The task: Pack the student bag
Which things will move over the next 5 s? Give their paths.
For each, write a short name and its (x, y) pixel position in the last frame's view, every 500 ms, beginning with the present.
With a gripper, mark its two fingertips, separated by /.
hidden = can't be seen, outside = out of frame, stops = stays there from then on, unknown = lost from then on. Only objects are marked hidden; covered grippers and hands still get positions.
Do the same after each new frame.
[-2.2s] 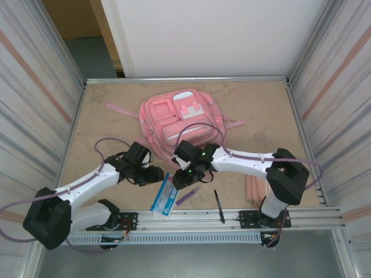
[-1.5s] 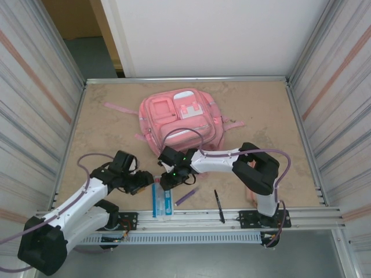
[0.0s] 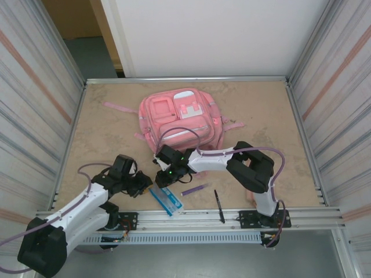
blue and white ruler set pack: (166, 199) (163, 180) (164, 168) (166, 160) (173, 150) (178, 145) (193, 140) (221, 132) (223, 134) (207, 137) (190, 130)
robot's left gripper: (153, 187)/(154, 185) (151, 166)/(151, 166) (151, 161)/(151, 160) (152, 148)/(152, 148) (163, 133)/(163, 133) (168, 132)/(168, 132) (169, 132)/(176, 133) (183, 139)/(190, 147) (188, 135)/(188, 135) (186, 111)/(186, 112) (186, 110)/(186, 110)
robot's right gripper: (158, 186)/(161, 184) (155, 182)/(167, 170) (155, 180)/(170, 163) (164, 171)/(179, 157) (179, 157)/(183, 154) (176, 150)/(176, 150) (198, 133)/(198, 134) (230, 124)/(230, 125) (224, 134)/(225, 134) (204, 139)/(205, 139) (188, 125)/(188, 125)

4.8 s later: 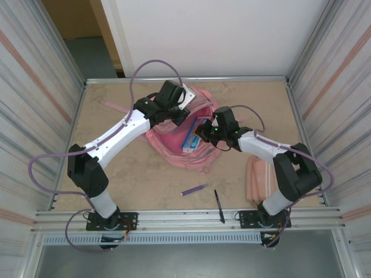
pink backpack: (181, 126) (181, 126) (181, 126) (181, 127) (180, 128) (181, 128) (181, 128) (179, 127) (177, 126) (176, 126) (174, 126)
blue and white ruler set pack: (196, 134) (181, 123) (182, 127) (182, 128) (182, 129) (183, 124) (182, 122) (178, 122) (174, 126) (169, 131) (164, 131)
robot's left gripper: (185, 110)/(185, 111) (183, 108)/(184, 108) (185, 110)/(185, 110) (183, 110)/(183, 110) (181, 110)/(181, 110) (181, 111)/(181, 111) (181, 111)/(181, 111) (180, 110)/(180, 111) (178, 110)/(178, 110) (176, 110)/(176, 110) (174, 110)/(174, 110)
robot's right gripper: (194, 133)/(195, 133) (181, 120)/(184, 124) (188, 127)/(188, 127) (179, 137)/(189, 136) (173, 148)/(185, 140) (191, 134)/(197, 132) (190, 130)/(193, 130) (184, 126)/(185, 126) (182, 128)/(182, 128) (176, 131)/(176, 131) (171, 135)/(174, 133)

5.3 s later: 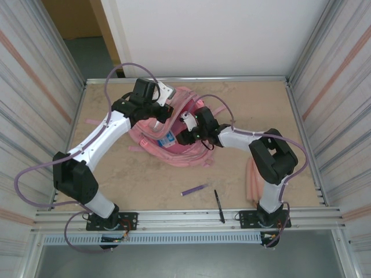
peach fabric pencil case: (260, 180) (260, 180) (260, 180) (260, 180) (260, 180) (260, 180) (260, 180) (257, 181) (255, 181) (245, 172) (230, 157)
robot's left gripper: (174, 110)/(174, 110) (174, 111)/(174, 111) (173, 110)/(173, 110) (171, 113)/(171, 113) (174, 120)/(174, 120) (183, 131)/(183, 131) (184, 135)/(186, 136) (188, 139)/(193, 142) (197, 155)/(203, 159) (210, 164)/(218, 169) (219, 157)/(228, 163)
robot's right gripper: (175, 138)/(180, 134) (171, 143)/(176, 137) (167, 134)/(170, 131) (168, 133)/(172, 131) (185, 138)/(191, 135) (212, 153)/(226, 161) (206, 180)/(220, 183) (239, 161)/(253, 168) (244, 172)/(248, 174) (237, 149)/(238, 149) (223, 139)/(223, 139)

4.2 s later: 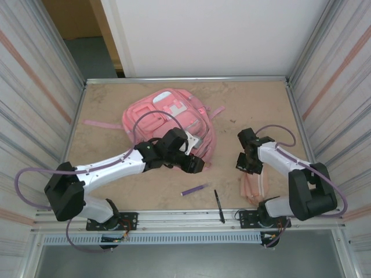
peach fabric pencil case: (254, 181) (239, 166) (224, 151) (206, 137) (193, 129) (190, 118) (189, 119) (198, 120) (212, 119) (214, 124) (214, 130)
robot's left gripper: (199, 164)/(205, 167) (216, 162)/(224, 168) (222, 158)/(225, 160) (206, 149)/(207, 150) (193, 142)/(193, 143) (192, 132)/(193, 132) (190, 124)/(190, 125) (176, 131)/(184, 133) (178, 142)/(188, 151) (182, 144)/(182, 144) (178, 132)/(178, 132)
robot's right gripper: (244, 171)/(245, 171) (233, 141)/(233, 141) (220, 137)/(221, 138) (218, 127)/(228, 131) (205, 129)/(209, 131) (200, 130)/(206, 132) (191, 128)/(192, 128) (196, 125)/(196, 125) (215, 114)/(215, 114) (218, 121)/(218, 121) (218, 135)/(218, 135)

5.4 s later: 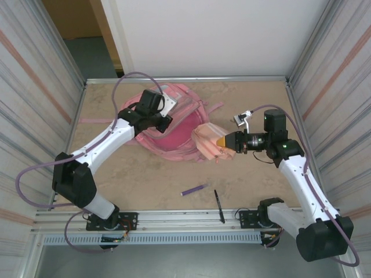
peach fabric pencil case: (213, 141) (203, 134) (192, 127) (185, 124) (179, 121) (175, 119) (175, 119) (175, 119) (175, 119) hidden hidden
robot's left gripper: (170, 118)/(170, 118) (170, 114)/(170, 114) (169, 112)/(169, 113) (171, 113)/(171, 113) (172, 114)/(172, 114) (173, 114)/(173, 114) (173, 116)/(173, 116) (174, 119)/(174, 119) (178, 123)/(179, 124) (145, 127)/(155, 126) (140, 141)/(147, 138)
robot's right gripper: (217, 143)/(217, 143) (194, 133)/(194, 133) (191, 133)/(191, 133) (190, 134)/(191, 135) (182, 124)/(183, 125) (179, 121)/(183, 126) (184, 123)/(184, 123) (182, 117)/(184, 120) (206, 115)/(211, 120) (199, 132)/(207, 133) (185, 147)/(193, 145)

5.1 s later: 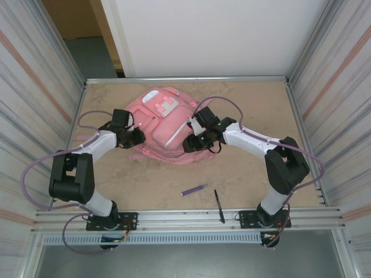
pink backpack: (168, 126) (163, 128) (161, 129) (161, 129) (161, 130) (162, 131) (162, 132) (166, 135) (169, 137) (166, 137) (166, 137)
robot's left gripper: (143, 139)/(145, 138) (147, 148)/(148, 148) (143, 153)/(148, 147) (139, 154)/(143, 150) (139, 151)/(140, 150) (141, 151)/(141, 151) (141, 153)/(141, 153) (145, 153)/(145, 152) (145, 155)/(145, 155) (140, 155)/(140, 155) (145, 161)/(150, 155)
robot's right gripper: (184, 149)/(192, 147) (190, 129)/(196, 130) (196, 130)/(205, 127) (165, 170)/(165, 157) (159, 168)/(157, 157) (154, 164)/(154, 155) (157, 157)/(157, 156) (163, 153)/(164, 153) (164, 159)/(165, 159) (166, 164)/(169, 165) (165, 170)/(172, 169)

